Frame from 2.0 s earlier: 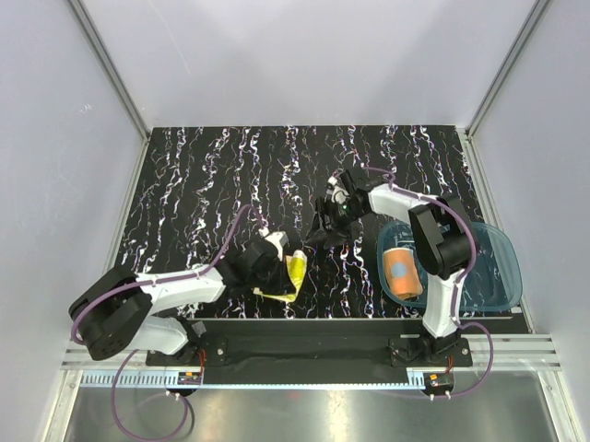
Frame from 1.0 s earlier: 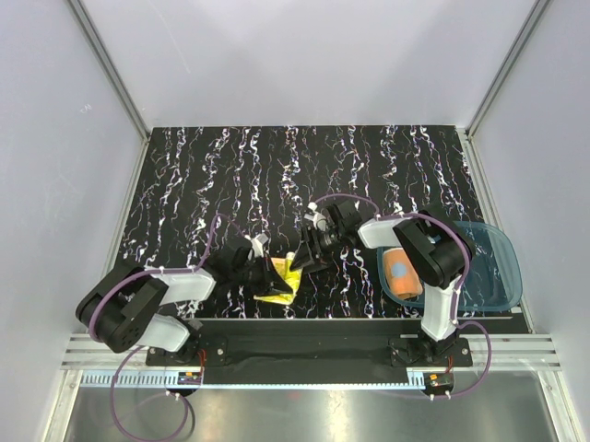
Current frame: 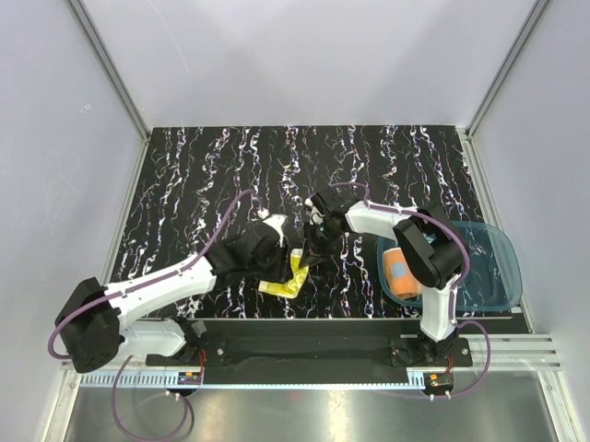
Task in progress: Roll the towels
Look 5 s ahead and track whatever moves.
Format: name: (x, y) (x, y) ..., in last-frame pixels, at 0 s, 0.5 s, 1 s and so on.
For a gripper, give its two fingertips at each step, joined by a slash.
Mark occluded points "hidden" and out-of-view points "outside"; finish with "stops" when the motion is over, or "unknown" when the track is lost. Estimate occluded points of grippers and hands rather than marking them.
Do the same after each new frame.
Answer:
yellow towel: (286, 275) (289, 276) (289, 276) (284, 275) (271, 274) (270, 275) (274, 275) (284, 275) (291, 274) (291, 271) (287, 271)
robot's left gripper: (281, 273)/(292, 275) (293, 284)/(304, 290) (295, 289)/(300, 292) (288, 292)/(290, 293) (278, 288)/(280, 288) (280, 289)/(282, 289) (280, 289)/(281, 289) (274, 290)/(285, 292) (285, 282)/(297, 286) (297, 283)/(309, 287) (298, 281)/(310, 285)
robot's right gripper: (303, 267)/(303, 267) (306, 269)/(306, 269) (301, 268)/(310, 268) (305, 241)/(326, 246) (298, 267)/(312, 272) (282, 270)/(295, 274) (279, 275)/(280, 276) (291, 271)/(292, 271) (302, 272)/(304, 272) stops

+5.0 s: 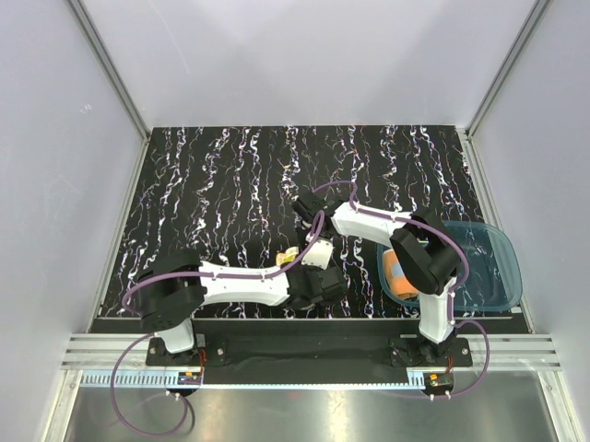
yellow towel: (288, 271) (285, 270) (286, 271) (291, 272) (294, 274) (289, 271) (286, 270) (276, 268) (302, 255) (342, 255) (331, 242)
robot's left gripper: (298, 281)/(310, 285) (291, 282)/(305, 285) (292, 284)/(292, 284) (294, 289)/(295, 289) (295, 284)/(295, 284) (287, 280)/(288, 280) (284, 279)/(284, 279) (277, 280)/(279, 276) (255, 259)/(265, 256) (253, 261)/(263, 259) (253, 261)/(263, 260)
robot's right gripper: (301, 272)/(303, 273) (296, 272)/(300, 272) (296, 270)/(308, 271) (315, 233)/(334, 237) (317, 244)/(333, 249) (296, 267)/(311, 271) (288, 269)/(299, 272) (280, 268)/(284, 270) (297, 256)/(301, 255) (387, 236)/(387, 236) (353, 238)/(353, 238)

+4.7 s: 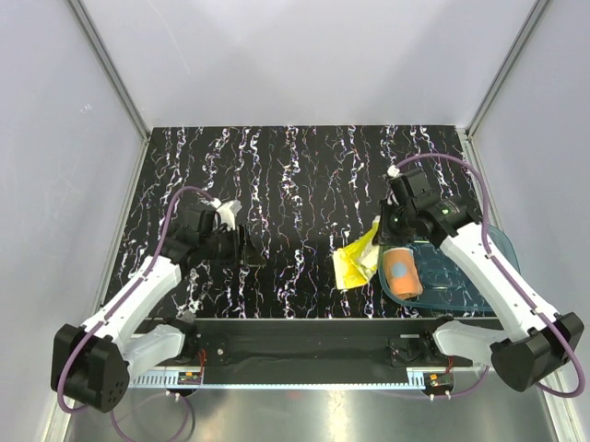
yellow towel: (359, 259) (308, 227) (289, 228) (294, 241) (303, 250) (315, 258) (298, 256) (292, 255) (289, 254) (286, 252) (281, 244)
robot's left gripper: (254, 263)/(264, 262) (247, 256)/(258, 255) (237, 253)/(249, 252) (235, 252)/(248, 251) (257, 263)/(271, 266) (275, 240)/(290, 241) (239, 237)/(251, 233) (219, 247)/(232, 241) stops
robot's right gripper: (376, 242)/(376, 242) (304, 202)/(304, 202) (319, 201)/(319, 201) (330, 261)/(342, 263) (340, 253)/(368, 256) (339, 249)/(366, 251) (331, 251)/(358, 253) (321, 276)/(348, 275) (327, 294)/(353, 295) (336, 292)/(343, 291) (325, 261)/(351, 250)

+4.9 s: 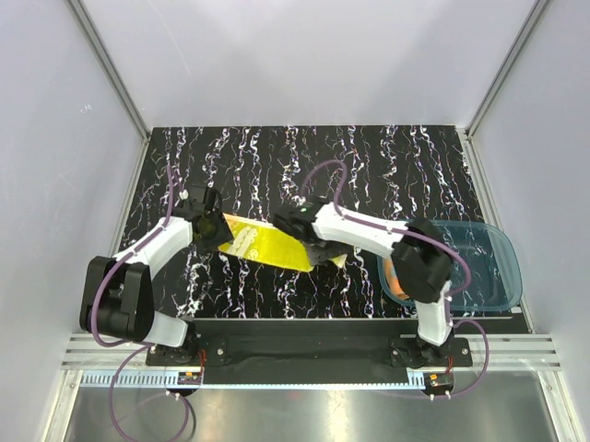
yellow towel: (280, 244) (287, 246) (290, 248) (281, 248) (272, 247) (263, 247) (255, 248) (256, 248) (263, 248) (261, 248) (253, 250)
robot's left gripper: (218, 248)/(230, 242) (218, 247)/(230, 241) (216, 232)/(229, 226) (228, 239)/(239, 234) (195, 245)/(203, 237) (184, 233)/(194, 224) (181, 244)/(193, 236) (180, 245)/(194, 237) (175, 247)/(190, 238) stops
robot's right gripper: (330, 261)/(350, 254) (334, 279)/(362, 267) (318, 265)/(345, 266) (311, 253)/(337, 253) (308, 241)/(333, 243) (321, 264)/(343, 269) (325, 267)/(331, 268) (354, 260)/(354, 260) (311, 220)/(311, 220) (267, 231)/(267, 231) (245, 237)/(245, 237)

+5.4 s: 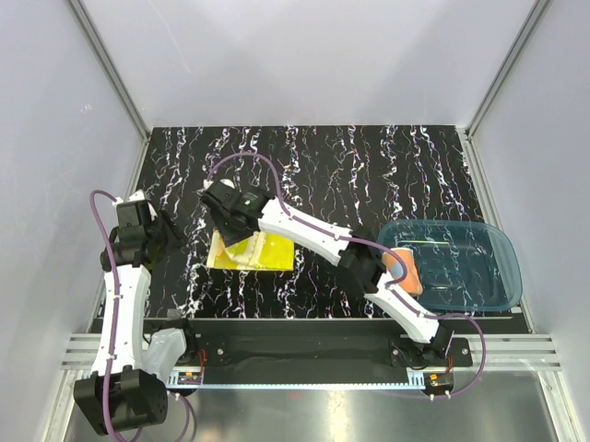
yellow towel: (251, 250) (251, 250) (251, 250) (251, 251) (251, 253) (251, 255) (255, 257) (261, 260) (265, 262) (266, 265) (265, 267)
robot's left gripper: (171, 248)/(186, 238) (171, 245)/(184, 236) (257, 247)/(272, 247) (288, 257)/(302, 260) (289, 263)/(292, 263) (281, 274)/(283, 274) (286, 272)/(287, 272) (288, 277)/(289, 277) (301, 280)/(302, 280) (284, 277)/(285, 277) (275, 281)/(276, 280)
robot's right gripper: (229, 244)/(237, 240) (225, 249)/(244, 240) (317, 229)/(338, 231) (342, 218)/(363, 222) (337, 224)/(358, 228) (299, 248)/(313, 253) (288, 258)/(292, 259) (291, 254)/(302, 257) (322, 238)/(337, 240) (321, 240)/(334, 241) (287, 253)/(292, 253)

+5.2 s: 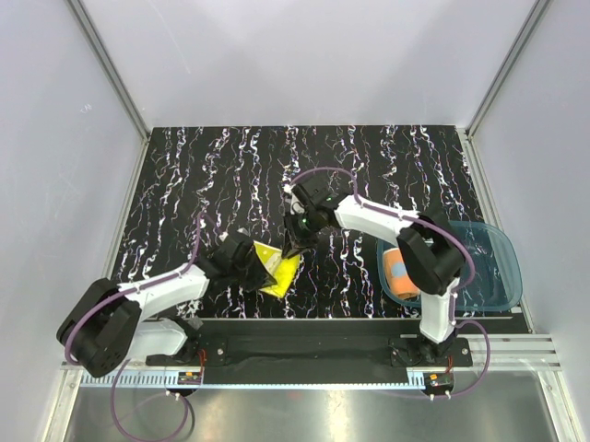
yellow towel: (264, 267) (261, 268) (260, 269) (254, 269) (257, 270) (277, 274) (296, 278) (299, 276) (292, 272) (288, 271) (286, 272)
robot's left gripper: (274, 282)/(275, 281) (258, 287)/(266, 282) (269, 270)/(281, 272) (269, 286)/(283, 291) (263, 291)/(270, 293) (273, 293)/(275, 294) (316, 294)/(318, 294) (311, 289)/(313, 288) (301, 287)/(302, 286) (299, 287)/(300, 286) (291, 286)/(300, 280)
robot's right gripper: (284, 257)/(287, 257) (281, 266)/(283, 266) (280, 266)/(281, 266) (279, 264)/(281, 264) (277, 262)/(278, 262) (305, 240)/(307, 241) (331, 231)/(340, 232) (334, 246)/(342, 247) (318, 273)/(333, 275) (303, 274)/(317, 276) (304, 272)/(307, 272)

